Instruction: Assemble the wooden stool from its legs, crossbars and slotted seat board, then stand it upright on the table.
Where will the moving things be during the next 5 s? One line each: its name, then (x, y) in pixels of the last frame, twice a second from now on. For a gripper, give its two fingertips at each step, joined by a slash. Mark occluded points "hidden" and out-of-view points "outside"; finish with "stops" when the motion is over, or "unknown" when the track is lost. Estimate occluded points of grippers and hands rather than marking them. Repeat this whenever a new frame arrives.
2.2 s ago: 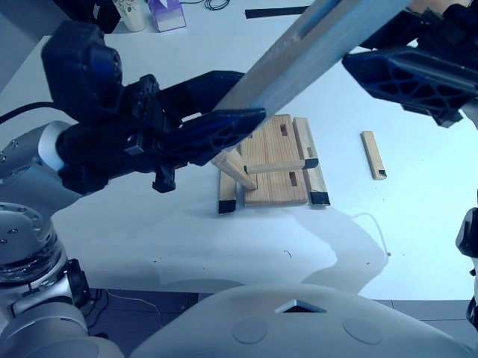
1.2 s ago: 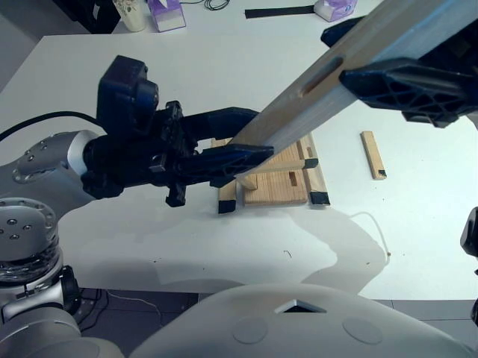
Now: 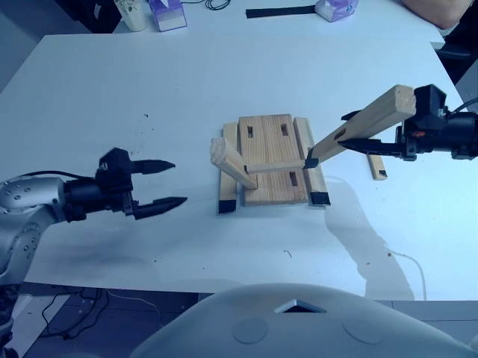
slotted wooden seat board: (270, 159) (270, 159) (269, 159) (274, 163) (280, 171) (278, 176) (278, 176) stops
wooden stool leg: (235, 165) (232, 165) (230, 164) (232, 167) (237, 177) (235, 185) (234, 186) (233, 185) (229, 183) (225, 180) (226, 176)
wooden stool leg: (358, 127) (350, 139) (342, 152) (341, 163) (345, 172) (346, 179) (346, 182) (344, 184) (338, 186) (334, 186) (335, 183)
short wooden crossbar: (281, 166) (279, 167) (278, 167) (282, 171) (288, 182) (288, 190) (287, 191) (286, 191) (282, 190) (278, 188) (278, 185)
wooden stool leg: (311, 162) (311, 162) (311, 162) (318, 163) (328, 165) stops
left gripper: (176, 166)/(187, 198) (182, 170)/(189, 204) (188, 174)/(191, 210) (194, 177)/(196, 215) (207, 173)/(213, 213) (223, 162)/(234, 208) (231, 160)/(238, 206) (235, 161)/(243, 200) (236, 160)/(244, 199) (236, 156)/(244, 196) (235, 152)/(245, 191)
right gripper: (341, 118)/(338, 142) (334, 130)/(330, 154) (326, 143)/(323, 166) (322, 154)/(321, 178) (324, 165)/(326, 188) (323, 172)/(326, 196) (322, 175)/(325, 199) (320, 177)/(324, 202) (315, 178)/(318, 204) (311, 177)/(313, 204) (313, 175)/(313, 205)

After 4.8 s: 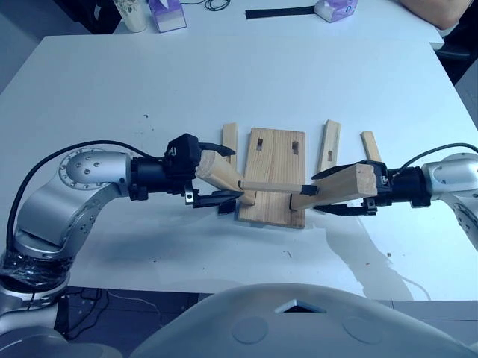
slotted wooden seat board: (274, 177) (275, 173) (276, 170) (277, 169) (280, 168) (281, 167) (281, 167) stops
wooden stool leg: (225, 178) (227, 172) (228, 166) (227, 162) (228, 156) (229, 150) (230, 147) (229, 148) (231, 148) (232, 147) (229, 145)
wooden stool leg: (334, 187) (336, 176) (335, 172) (333, 175) (333, 177) (330, 176) (328, 177) (328, 178) (331, 180) (331, 178) (326, 176)
short wooden crossbar: (278, 187) (279, 181) (279, 177) (277, 175) (278, 173) (277, 168) (276, 168) (276, 168) (277, 170) (277, 169) (274, 166)
left gripper: (236, 153)/(244, 193) (234, 151)/(247, 188) (232, 149)/(247, 184) (230, 146)/(245, 180) (231, 141)/(246, 176) (231, 137)/(245, 171) (232, 137)/(246, 171) (223, 135)/(240, 172) (188, 101)/(211, 133) (231, 10)/(252, 39) (277, 110)/(297, 128)
right gripper: (311, 177)/(313, 207) (315, 170)/(314, 200) (315, 167)/(314, 197) (314, 169)/(314, 199) (314, 171)/(314, 200) (312, 172)/(314, 200) (310, 172)/(309, 197) (309, 173)/(308, 197) (311, 175)/(309, 199) (311, 175)/(309, 198) (307, 172)/(305, 195)

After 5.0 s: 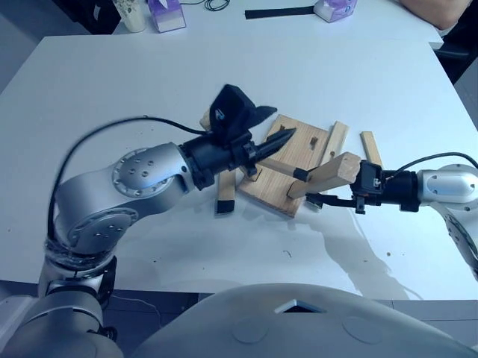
slotted wooden seat board: (285, 166) (281, 164) (279, 166) (277, 167) (275, 168) (273, 168) (272, 169) (274, 170) (275, 171) (272, 169) (272, 164)
wooden stool leg: (229, 145) (223, 142) (221, 143) (219, 144) (216, 145) (212, 145) (214, 146) (217, 145) (219, 146) (219, 148) (219, 142)
wooden stool leg: (326, 176) (320, 174) (317, 176) (314, 179) (310, 179) (306, 179) (307, 180) (309, 183) (309, 183) (308, 180) (306, 171)
short wooden crossbar: (274, 166) (269, 164) (267, 166) (265, 169) (262, 169) (259, 169) (260, 170) (262, 170) (263, 171) (261, 170) (261, 163)
left gripper: (277, 110)/(297, 128) (284, 119)/(300, 139) (285, 122)/(300, 142) (287, 124)/(300, 145) (285, 130)/(299, 151) (283, 137)/(298, 157) (262, 110)/(275, 125) (171, 11)/(182, 12) (208, 91)/(218, 101) (209, 104)/(219, 116) (202, 97)/(215, 107)
right gripper: (307, 172)/(305, 195) (302, 169)/(301, 193) (300, 172)/(298, 196) (297, 174)/(296, 198) (294, 175)/(292, 198) (290, 175)/(289, 198) (290, 176)/(289, 200) (292, 177)/(290, 201) (293, 177)/(290, 201) (291, 176)/(289, 199) (290, 168)/(289, 191)

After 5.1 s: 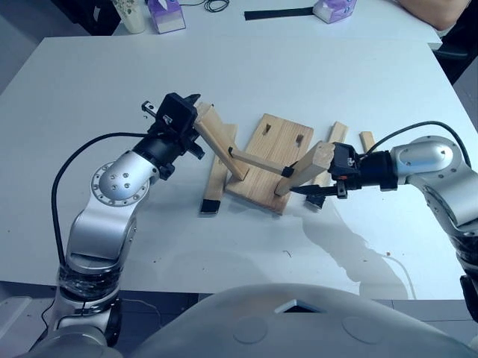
slotted wooden seat board: (272, 163) (285, 157) (319, 146) (320, 155) (323, 152) (320, 153) (317, 154) (313, 156) (306, 157) (300, 159) (291, 159)
wooden stool leg: (220, 141) (230, 142) (252, 149) (263, 111) (268, 110) (266, 109) (263, 107) (258, 106) (248, 105) (241, 102) (239, 95)
wooden stool leg: (305, 169) (312, 153) (326, 128) (326, 148) (338, 142) (331, 146) (324, 150) (312, 151) (292, 148) (269, 140) (244, 125)
short wooden crossbar: (261, 162) (270, 155) (291, 146) (292, 136) (300, 134) (296, 135) (292, 135) (284, 135) (270, 134) (255, 128) (242, 116)
wooden stool leg: (327, 165) (328, 165) (329, 165) (329, 164) (331, 163) (328, 163) (325, 164) (320, 165) (315, 168) (307, 170) (303, 173)
left gripper: (201, 95)/(214, 105) (204, 102)/(218, 115) (211, 128)/(229, 145) (205, 121)/(224, 136) (211, 151)/(228, 168) (223, 162)/(240, 179) (235, 174)/(251, 191) (241, 181)/(257, 198) (240, 181)/(254, 199) (243, 175)/(258, 194) (236, 155)/(253, 186)
right gripper: (290, 166)/(289, 189) (294, 152)/(292, 178) (297, 131)/(294, 160) (315, 142)/(308, 175) (358, 124)/(350, 151) (363, 116)/(353, 142) (367, 108)/(356, 132) (372, 106)/(360, 129) (377, 112)/(366, 135) (366, 127)/(361, 151) (349, 142)/(349, 168)

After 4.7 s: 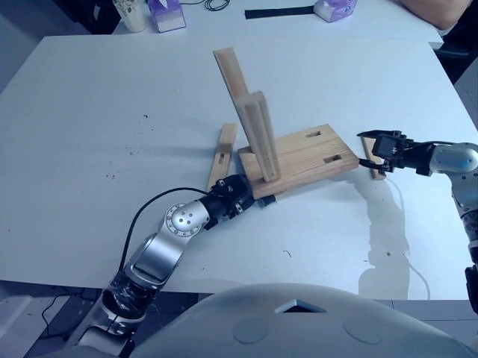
slotted wooden seat board: (297, 159) (288, 160) (285, 154) (274, 150) (269, 149) (264, 150) (267, 151) (270, 152) (272, 150) stops
wooden stool leg: (239, 100) (239, 92) (223, 96) (229, 84) (232, 80) (227, 80) (226, 82) (224, 85) (226, 83) stops
wooden stool leg: (259, 136) (234, 117) (229, 126) (223, 105) (219, 101) (211, 102) (214, 113) (217, 125) (222, 124) (225, 122) (225, 122)
short wooden crossbar: (249, 125) (237, 111) (227, 116) (227, 100) (228, 96) (224, 97) (225, 103) (225, 109) (229, 107) stops
wooden stool leg: (220, 169) (215, 168) (213, 166) (204, 162) (199, 160) (193, 158) stops
wooden stool leg: (304, 172) (302, 175) (302, 176) (305, 176) (319, 173) (334, 170) (337, 176) (339, 182) (333, 201) (327, 214) (327, 214)
short wooden crossbar: (373, 155) (372, 155) (372, 155) (372, 155) (376, 155) (385, 153) (385, 155) stops
left gripper: (245, 172)/(261, 191) (229, 144)/(247, 183) (226, 149)/(249, 188) (222, 134)/(240, 172) (220, 131)/(233, 167) (215, 137)/(227, 169) (213, 149)/(228, 176) (212, 162)/(230, 183) (208, 162)/(226, 181) (204, 164)/(223, 181) (202, 173)/(221, 187)
right gripper: (357, 135)/(357, 160) (344, 146)/(344, 172) (348, 127)/(344, 153) (337, 134)/(334, 160) (348, 135)/(343, 158) (359, 137)/(359, 159) (345, 142)/(345, 164) (331, 147)/(330, 169) (330, 143)/(327, 167) (329, 153)/(322, 182) (333, 183)/(320, 214)

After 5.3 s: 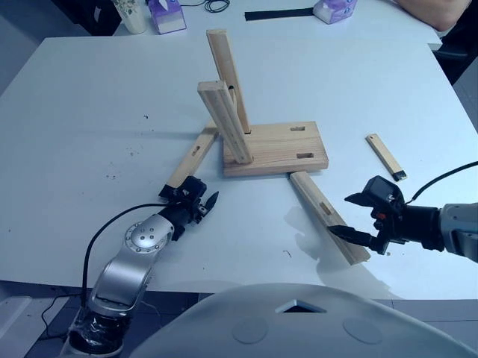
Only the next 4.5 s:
slotted wooden seat board: (273, 148) (273, 149) (272, 150) (284, 168) (293, 177) (294, 173) (294, 169) (294, 169) (302, 162) (288, 173)
wooden stool leg: (229, 82) (229, 82) (229, 81) (238, 98) (247, 103) (251, 102) (255, 101) (255, 101) (263, 95) (282, 88)
wooden stool leg: (225, 122) (224, 121) (222, 118) (220, 153) (225, 160) (240, 160) (252, 160) (252, 160) (265, 152) (228, 123)
short wooden crossbar: (231, 105) (231, 105) (230, 104) (236, 131) (243, 137) (251, 136) (257, 135) (257, 135) (266, 128) (258, 113)
wooden stool leg: (327, 214) (328, 213) (331, 210) (354, 208) (355, 202) (357, 189) (360, 179) (365, 178) stops
left gripper: (199, 179)/(219, 191) (204, 180)/(223, 192) (207, 180)/(226, 193) (208, 181)/(228, 193) (213, 179)/(232, 192) (216, 179)/(234, 194) (220, 181)/(238, 196) (232, 185)/(249, 204) (246, 180)/(263, 200) (223, 151)/(239, 169)
right gripper: (344, 199)/(327, 227) (341, 202)/(323, 224) (340, 206)/(329, 219) (371, 198)/(371, 217) (360, 184)/(366, 200) (353, 172)/(366, 183) (344, 156)/(363, 165) (334, 123)/(345, 139) (317, 122)/(325, 139) (305, 151)/(314, 169)

